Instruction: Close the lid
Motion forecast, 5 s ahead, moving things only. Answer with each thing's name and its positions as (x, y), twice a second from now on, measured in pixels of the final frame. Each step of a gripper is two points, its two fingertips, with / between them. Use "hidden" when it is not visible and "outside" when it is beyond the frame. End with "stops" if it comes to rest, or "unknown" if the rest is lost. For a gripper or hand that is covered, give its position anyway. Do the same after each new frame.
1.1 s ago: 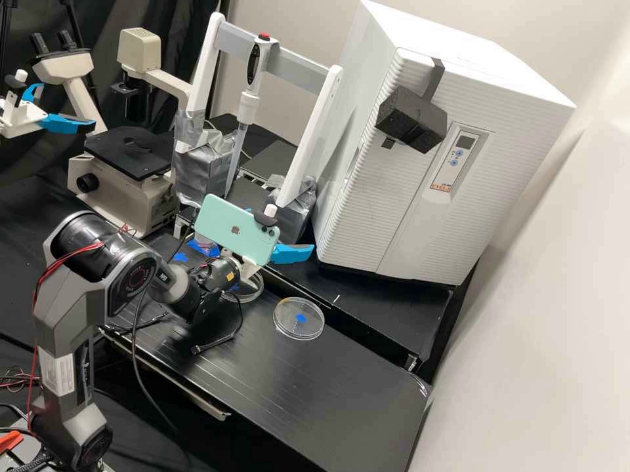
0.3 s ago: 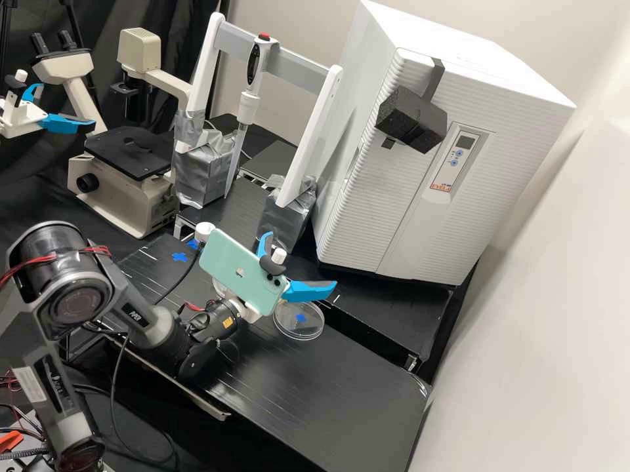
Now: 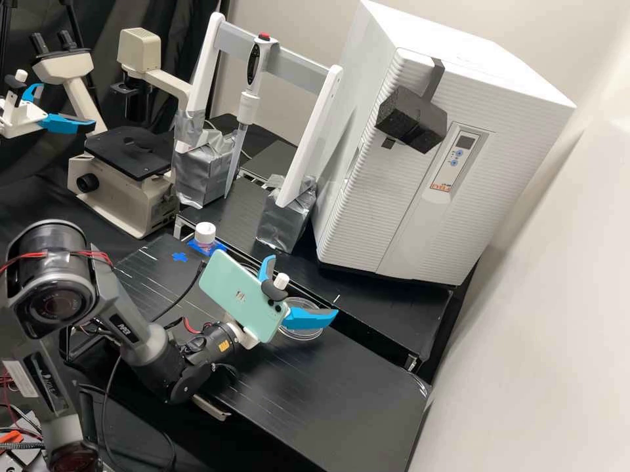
clear petri dish lid: (298, 319) (298, 319) (298, 319) (298, 319) (299, 318) (302, 318) (303, 318) (273, 295) (242, 268) (238, 274) (239, 280)
robot's right gripper: (338, 324)/(282, 270) (331, 349)/(279, 291) (333, 355)/(280, 297) (335, 352)/(280, 299) (331, 341)/(295, 306) (333, 338)/(297, 303) (333, 338)/(297, 302) (302, 305)/(262, 271) (273, 276)/(228, 252) (274, 283)/(230, 260) (274, 289)/(230, 265)

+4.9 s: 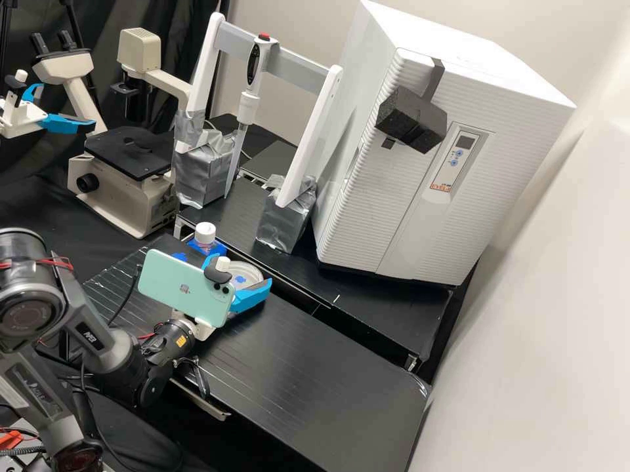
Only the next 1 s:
robot's right gripper: (274, 289)/(230, 265) (283, 301)/(217, 266) (281, 275)/(210, 242)

